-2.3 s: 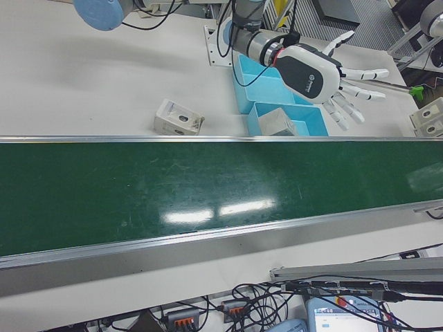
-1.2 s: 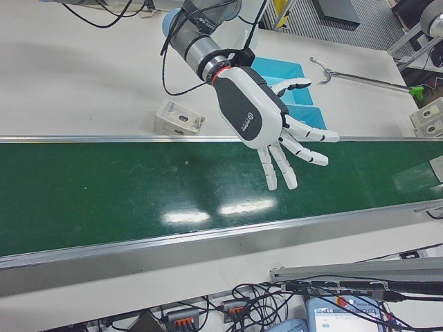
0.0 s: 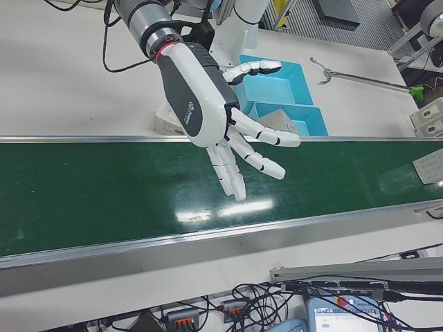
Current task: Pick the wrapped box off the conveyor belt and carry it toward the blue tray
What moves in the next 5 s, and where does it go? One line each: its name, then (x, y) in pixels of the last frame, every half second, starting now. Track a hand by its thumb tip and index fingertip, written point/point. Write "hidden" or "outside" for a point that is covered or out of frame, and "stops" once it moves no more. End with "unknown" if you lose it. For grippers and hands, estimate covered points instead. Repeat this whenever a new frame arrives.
white wrapped box: (433, 166) (430, 165) (427, 164) (423, 164) (419, 164) (414, 164) (409, 164) (404, 164) (397, 165) (387, 165) (382, 165)
white five-fingered robot hand: (280, 66)/(299, 141) (281, 63)/(301, 138) (281, 61)/(303, 135) (271, 52)/(290, 124) (244, 32)/(256, 101) (217, 12)/(222, 77) (200, 7)/(196, 81) (197, 26)/(183, 124) (201, 60)/(189, 167) (212, 102)/(218, 199) (210, 92)/(215, 191)

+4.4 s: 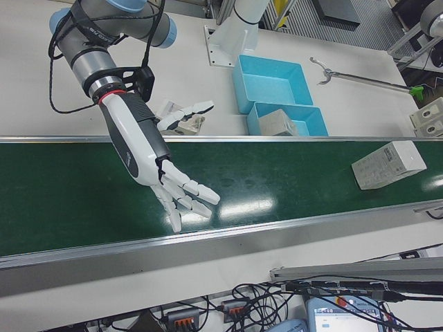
white wrapped box: (388, 165) (383, 165) (377, 165) (366, 166) (356, 166) (346, 167) (335, 167) (326, 168) (317, 168) (307, 168) (295, 168)
white five-fingered robot hand: (213, 104)/(218, 201) (210, 94)/(215, 193) (208, 86)/(213, 185) (205, 82)/(210, 181) (203, 78)/(207, 177) (200, 71)/(205, 173) (197, 51)/(205, 168) (199, 52)/(206, 168) (204, 66)/(207, 172) (213, 77)/(214, 175) (233, 90)/(238, 181)

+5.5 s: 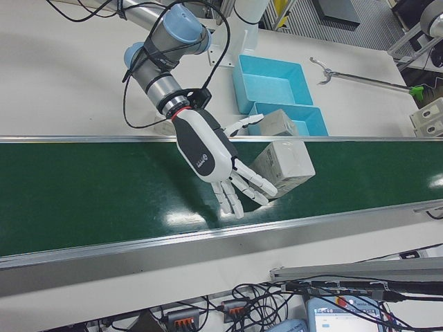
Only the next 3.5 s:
white wrapped box: (281, 169) (275, 167) (286, 137) (302, 99) (318, 62) (320, 52) (310, 76) (300, 101)
white five-fingered robot hand: (262, 117)/(276, 192) (270, 120)/(285, 187) (285, 95)/(299, 157) (301, 63)/(313, 121) (318, 31)/(327, 85) (321, 24)/(329, 74) (317, 26)/(333, 76) (314, 28)/(338, 80)

